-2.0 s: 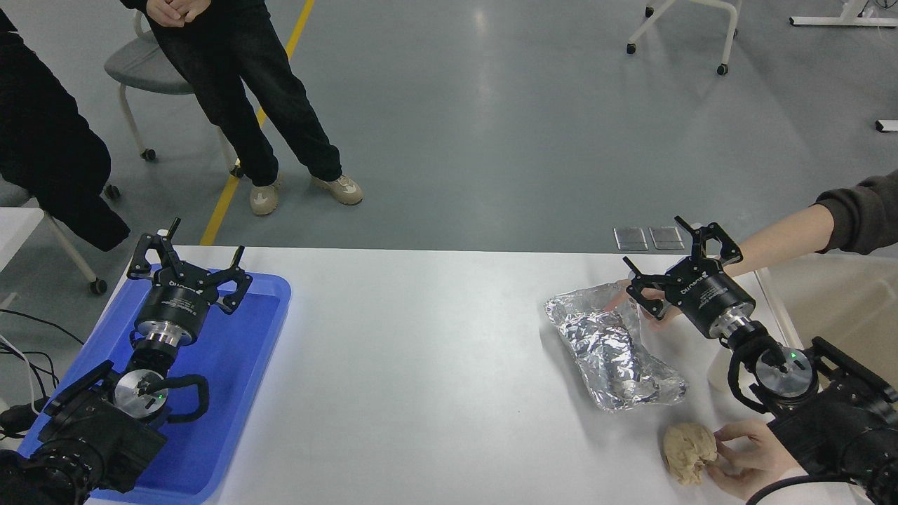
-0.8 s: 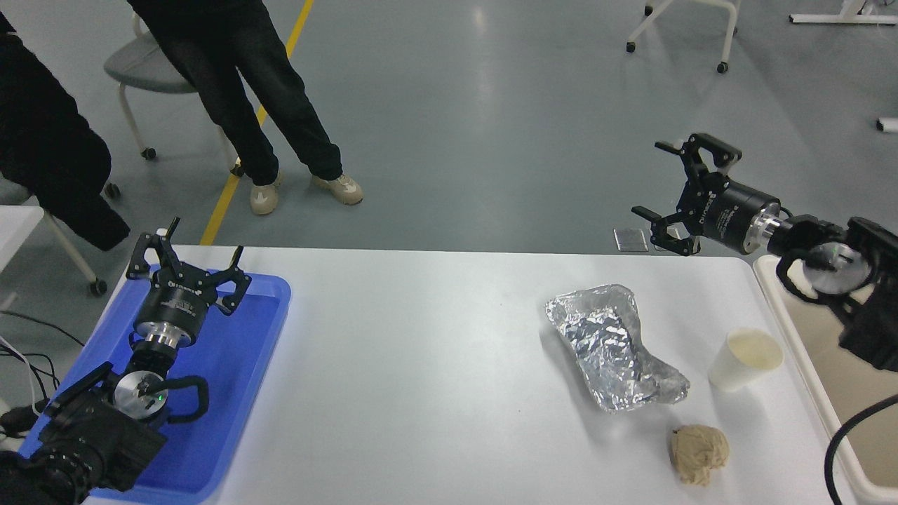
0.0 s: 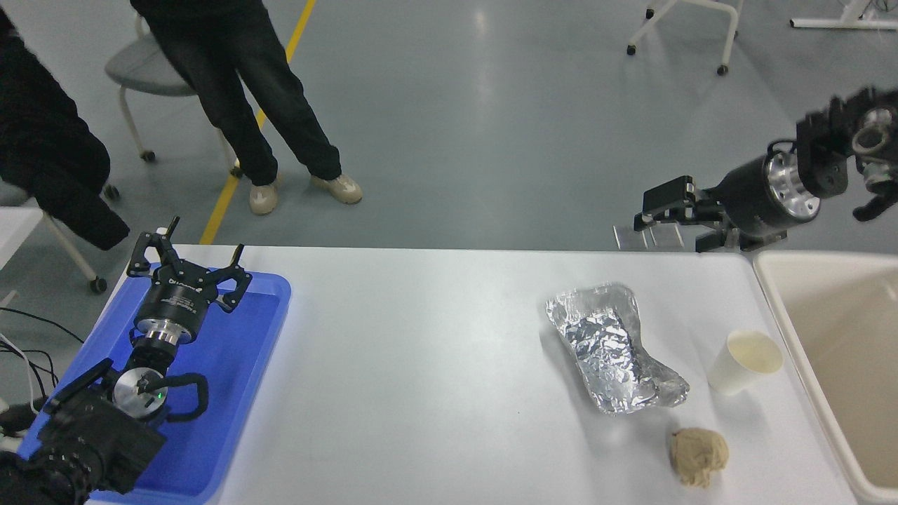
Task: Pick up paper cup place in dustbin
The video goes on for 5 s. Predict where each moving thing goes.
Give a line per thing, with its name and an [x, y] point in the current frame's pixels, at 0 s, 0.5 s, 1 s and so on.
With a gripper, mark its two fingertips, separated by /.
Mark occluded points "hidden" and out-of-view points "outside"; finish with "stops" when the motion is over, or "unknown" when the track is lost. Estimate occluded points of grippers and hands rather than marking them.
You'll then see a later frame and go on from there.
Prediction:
white paper cup: [744, 361] [744, 361] [744, 361] [744, 361] [744, 361] [744, 361] [744, 361] [748, 363] [752, 340] [776, 268] [813, 195]
robot's right gripper: [637, 221]/[690, 246] [670, 291]/[742, 280] [677, 283]/[759, 274] [687, 292]/[770, 286] [776, 319]/[858, 310] [769, 338]/[838, 337] [771, 355]/[806, 356] [781, 363]/[781, 363] [773, 342]/[773, 342] [808, 258]/[808, 258] [840, 178]/[840, 178]

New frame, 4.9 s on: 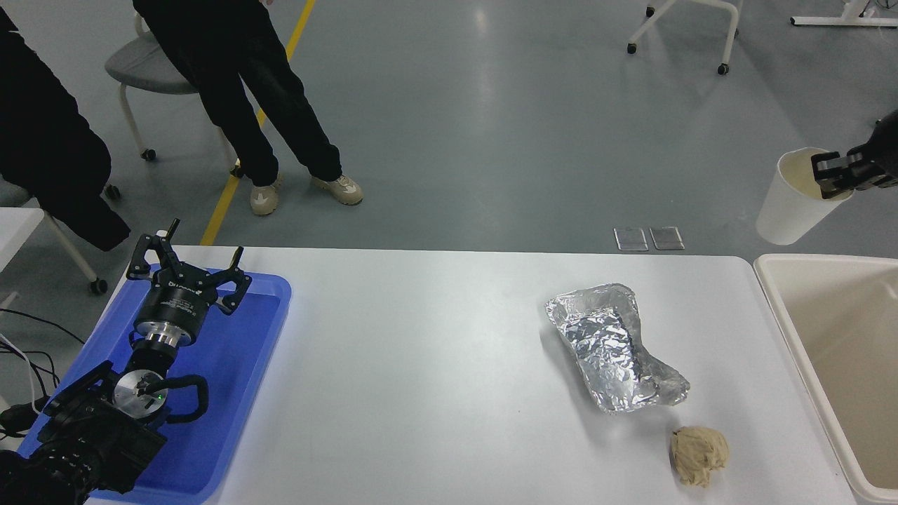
white paper cup: [800, 196] [866, 189] hidden [866, 345] [842, 383] hidden hidden hidden hidden hidden hidden
robot's right gripper: [834, 188]/[834, 188] outside outside outside [856, 354]/outside [840, 340]/outside [792, 268]/[862, 274] [701, 255]/[768, 247] [601, 261]/[668, 252] [615, 265]/[685, 256] [627, 277]/[696, 270]

